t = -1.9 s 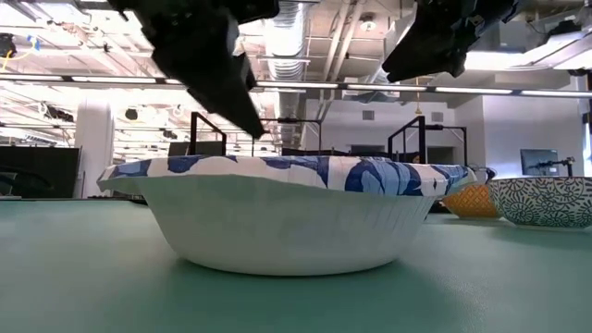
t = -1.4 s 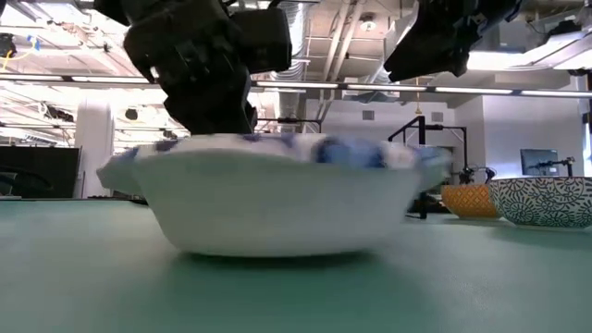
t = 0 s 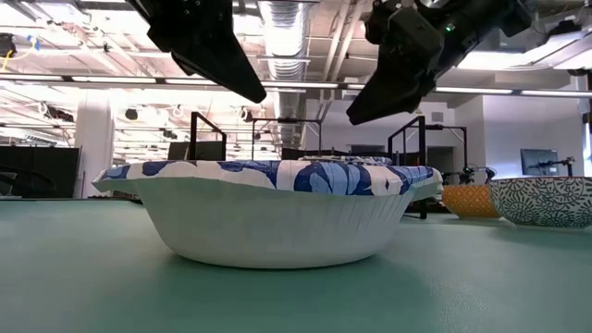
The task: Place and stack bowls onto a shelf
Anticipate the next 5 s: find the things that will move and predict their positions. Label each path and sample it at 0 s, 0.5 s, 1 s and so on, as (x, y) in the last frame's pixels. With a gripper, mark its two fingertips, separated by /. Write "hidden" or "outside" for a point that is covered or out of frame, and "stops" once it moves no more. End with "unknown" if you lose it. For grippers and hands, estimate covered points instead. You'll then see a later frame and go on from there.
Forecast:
robot's left gripper: (265, 94)/(265, 94) (266, 101)/(266, 101) (270, 95)/(270, 95) (266, 86)/(266, 86) (261, 119)/(261, 119) (264, 117)/(264, 117) (262, 120)/(262, 120) (272, 114)/(273, 113) (261, 142)/(262, 132) (250, 174)/(250, 170) (245, 177)/(245, 177)
robot's right gripper: (348, 117)/(351, 124) (338, 106)/(340, 116) (342, 100)/(342, 112) (341, 97)/(342, 110) (343, 98)/(343, 110) (333, 110)/(332, 122) (326, 119)/(325, 130) (357, 102)/(348, 119) (356, 122)/(354, 134) (367, 112)/(365, 124) (367, 112)/(365, 124)

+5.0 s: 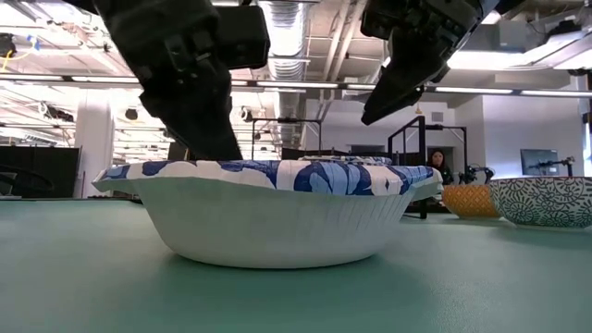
blue and white paper bowl: (269, 210) (269, 190) (285, 167) (325, 187) (339, 174) (332, 167) (320, 142) (329, 133) (323, 130) (324, 135) (326, 148)
robot's left gripper: (245, 177)/(245, 177) (247, 180)/(249, 179) (240, 196)/(240, 196) (279, 141)/(279, 141) (289, 114)/(289, 114) (288, 111)/(288, 111) (276, 85)/(276, 85) (269, 87)/(270, 87) (265, 85)/(265, 85) (268, 81)/(268, 81) (268, 112)/(268, 112)
robot's right gripper: (367, 112)/(365, 124) (368, 113)/(365, 124) (365, 107)/(363, 120) (341, 129)/(337, 139) (339, 143)/(338, 144) (331, 138)/(331, 138) (328, 106)/(328, 106) (333, 102)/(333, 102) (332, 104)/(332, 104) (326, 97)/(326, 97) (327, 105)/(327, 105)

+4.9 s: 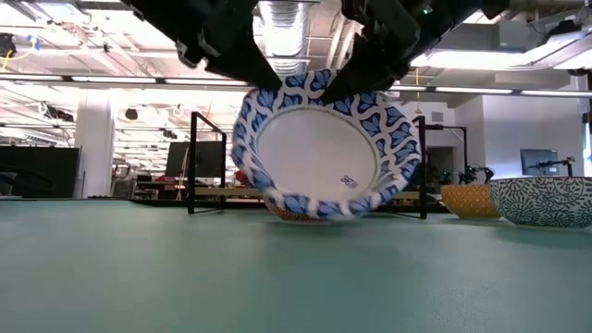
blue and white paper bowl: (326, 145) (328, 161) (296, 166) (322, 155) (347, 144) (355, 148) (350, 151) (347, 151) (344, 149) stops
stack of paper bowls: hidden hidden hidden hidden (345, 173) (345, 173) (335, 171) (332, 171) stops
robot's left gripper: (264, 103)/(264, 103) (259, 126)/(259, 126) (233, 142)/(240, 145) (229, 47)/(240, 42) (220, 28)/(231, 22) (215, 35)/(228, 29) (214, 35)/(228, 29) (214, 35)/(228, 29) (212, 39)/(226, 34) stops
robot's right gripper: (325, 102)/(325, 103) (321, 119)/(321, 119) (307, 131)/(307, 131) (315, 106)/(315, 106) (355, 120)/(355, 120) (358, 134)/(361, 138) (358, 143)/(364, 148) (352, 152)/(357, 155) (347, 141)/(351, 142) (326, 123)/(328, 125) (355, 121)/(352, 122)

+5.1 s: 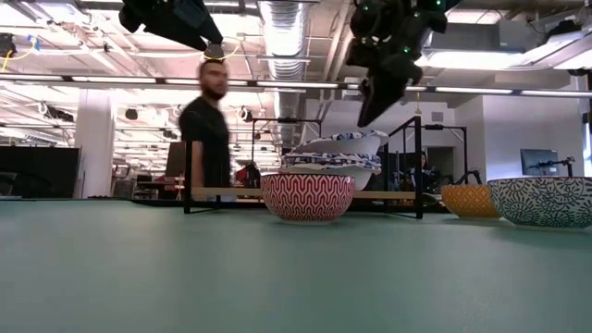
blue and white paper bowl: (340, 148) (335, 160) (325, 161) (327, 161) (351, 164) stops
stack of paper bowls: (330, 171) (330, 171) (323, 172) (327, 172) (350, 173) stops
robot's left gripper: (210, 44)/(223, 38) (209, 45)/(222, 40) (209, 45)/(222, 40) (226, 62)/(239, 58) (229, 63)/(242, 60) (230, 64)/(242, 61) (240, 77)/(248, 72) (264, 85)/(270, 80) (271, 69)/(274, 68) (280, 53)/(283, 54) (292, 55)/(297, 55)
robot's right gripper: (363, 125)/(360, 127) (365, 145)/(362, 146) (331, 128)/(331, 129) (324, 160)/(324, 160) (352, 158)/(353, 158) (357, 93)/(358, 96) (373, 84)/(374, 89) (358, 90)/(360, 95) (344, 95)/(348, 101) (348, 116)/(365, 135) (361, 116)/(377, 128)

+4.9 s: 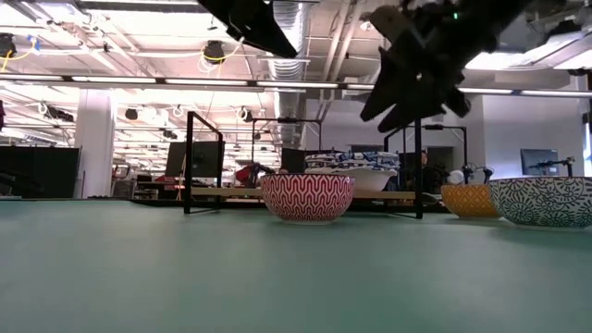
red patterned bowl: (307, 197) (307, 197) (310, 197) (317, 197) (342, 161) (356, 127) (354, 113) (345, 112) (339, 115) (286, 100) (281, 93)
robot's left gripper: (289, 54)/(294, 55) (285, 65)/(291, 67) (255, 55)/(263, 55) (260, 64)/(269, 64) (286, 63)/(286, 56) (337, 65)/(337, 63) (334, 85)/(338, 86) (333, 92)/(333, 92) (330, 87)/(331, 88) (277, 55)/(280, 55) (259, 79)/(263, 79)
robot's right gripper: (362, 122)/(379, 133) (338, 127)/(356, 139) (339, 186)/(358, 190) (346, 202)/(349, 202) (371, 158)/(372, 157) (377, 101)/(379, 101) (363, 87)/(364, 85) (355, 83)/(356, 82) (350, 90)/(352, 88) (298, 93)/(300, 92) (293, 92)/(294, 92)

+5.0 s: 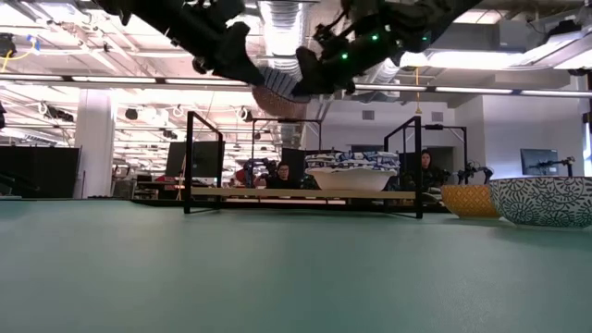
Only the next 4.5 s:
red patterned bowl: (281, 93) (275, 120) (269, 146) (263, 173) stops
robot's left gripper: (259, 79)/(263, 79) (258, 80)/(262, 80) (257, 82)/(261, 82) (257, 86)/(261, 87) (254, 99)/(257, 100) (264, 84)/(267, 84) (268, 76)/(272, 75) (267, 79)/(270, 78) (264, 86)/(268, 85) (246, 116)/(249, 116)
robot's right gripper: (293, 92)/(294, 92) (276, 131)/(277, 132) (274, 165)/(275, 165) (275, 154)/(283, 157) (350, 95)/(356, 101) (448, 99)/(460, 102) (508, 164)/(519, 163) (502, 172)/(517, 171) (506, 186)/(522, 185) (510, 203)/(524, 200)

